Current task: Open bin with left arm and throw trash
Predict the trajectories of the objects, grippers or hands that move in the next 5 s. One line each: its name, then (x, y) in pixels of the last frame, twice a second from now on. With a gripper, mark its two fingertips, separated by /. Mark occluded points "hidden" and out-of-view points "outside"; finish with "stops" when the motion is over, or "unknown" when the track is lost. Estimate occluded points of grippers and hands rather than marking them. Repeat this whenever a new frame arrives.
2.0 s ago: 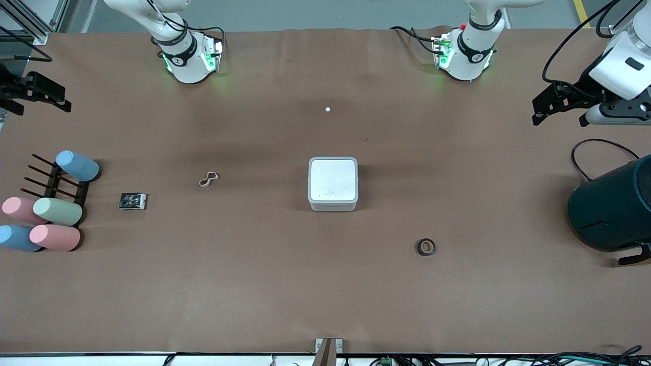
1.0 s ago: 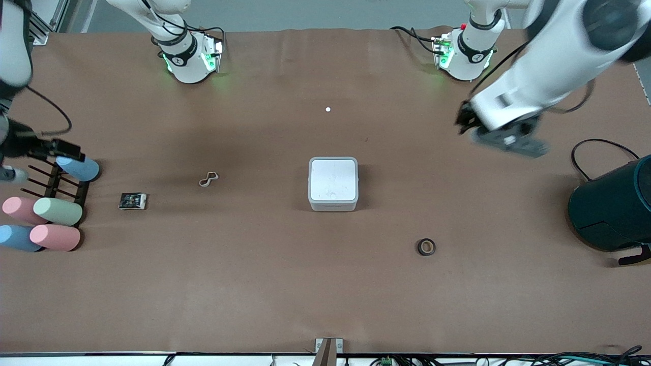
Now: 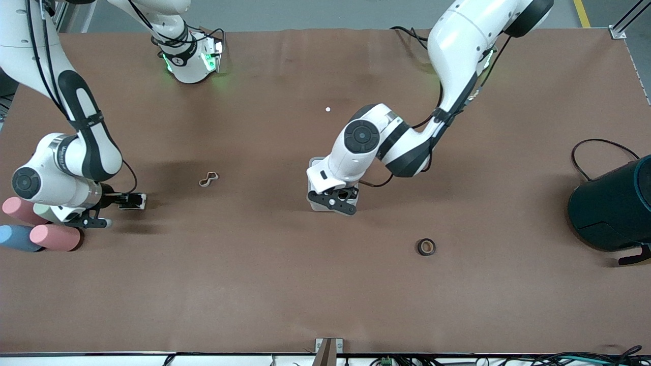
small black packet: (132, 201) (132, 201) (129, 198) (159, 196) (223, 195) (286, 193) (314, 188) (326, 183) stops
robot's left gripper: (329, 197)/(330, 197) (328, 199)/(329, 199) (375, 198)/(376, 198) (425, 221)/(436, 228) (417, 232)/(441, 250) (422, 240)/(445, 258) (418, 240)/(441, 256) (419, 239)/(441, 254) (422, 239)/(436, 248) (392, 219)/(407, 227) (348, 189)/(364, 194)
robot's right gripper: (115, 200)/(140, 202) (120, 198)/(144, 199) (127, 197)/(142, 198) (122, 190)/(132, 192) (207, 191)/(219, 195) (286, 192)/(297, 197) (320, 180)/(331, 184) (320, 177)/(335, 184) (313, 175)/(338, 186) (268, 184)/(291, 198) (192, 193)/(212, 208)

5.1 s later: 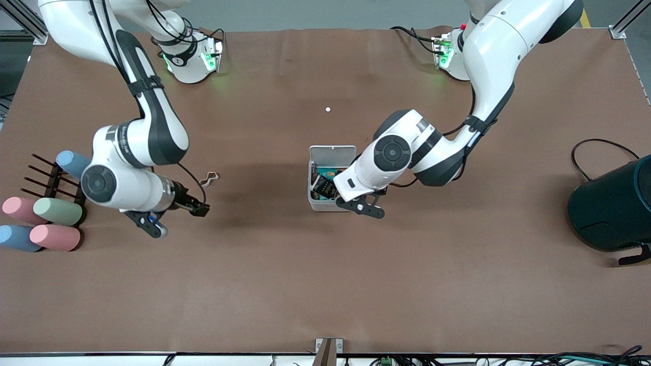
white figure-eight piece: (209, 179) (209, 179) (209, 179) (209, 179) (209, 179) (210, 180) (228, 186) (301, 188) (325, 190) stops
robot's left gripper: (346, 187)/(362, 192) (343, 183)/(361, 188) (342, 182)/(370, 190) (378, 201)/(410, 206) (476, 210)/(513, 211) (521, 175)/(565, 175) (531, 132)/(575, 129) (542, 135)/(585, 134) (542, 134)/(585, 133) (541, 136)/(585, 135) (557, 142)/(599, 139)
robot's right gripper: (187, 192)/(207, 207) (191, 176)/(209, 190) (190, 175)/(208, 189) (190, 170)/(208, 184) (195, 174)/(210, 186) (205, 180)/(208, 182) (218, 189)/(219, 191) (305, 192)/(306, 194) (324, 187)/(325, 189) (321, 168)/(334, 187) (286, 179)/(300, 205)

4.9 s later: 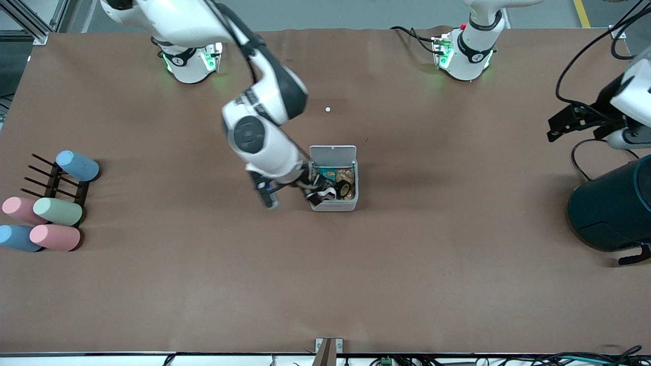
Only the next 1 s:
robot's left gripper: (550, 139)/(593, 137) (562, 147)/(604, 143) (564, 154)/(606, 150)
robot's right gripper: (305, 174)/(319, 198) (179, 178)/(197, 204) (67, 132)/(100, 143)

